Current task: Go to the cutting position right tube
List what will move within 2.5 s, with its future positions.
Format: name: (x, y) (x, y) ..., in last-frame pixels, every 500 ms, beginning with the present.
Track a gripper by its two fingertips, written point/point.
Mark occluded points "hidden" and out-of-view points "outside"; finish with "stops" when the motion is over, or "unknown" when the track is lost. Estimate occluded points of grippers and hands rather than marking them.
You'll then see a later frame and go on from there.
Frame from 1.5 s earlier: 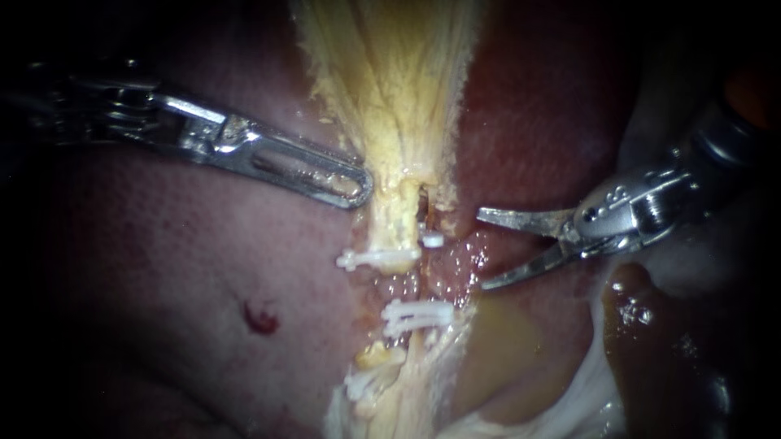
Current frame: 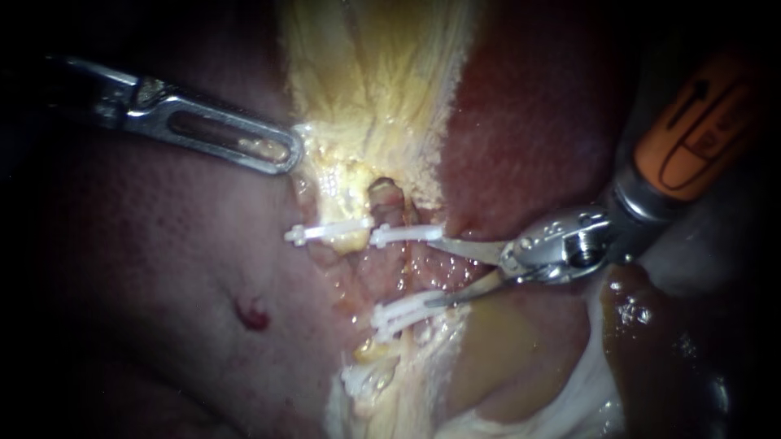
right gripper: (430, 241)/(426, 305) (400, 252)/(404, 314) (371, 263)/(382, 322) (345, 273)/(363, 330) (331, 279)/(351, 336) (324, 284)/(347, 341)

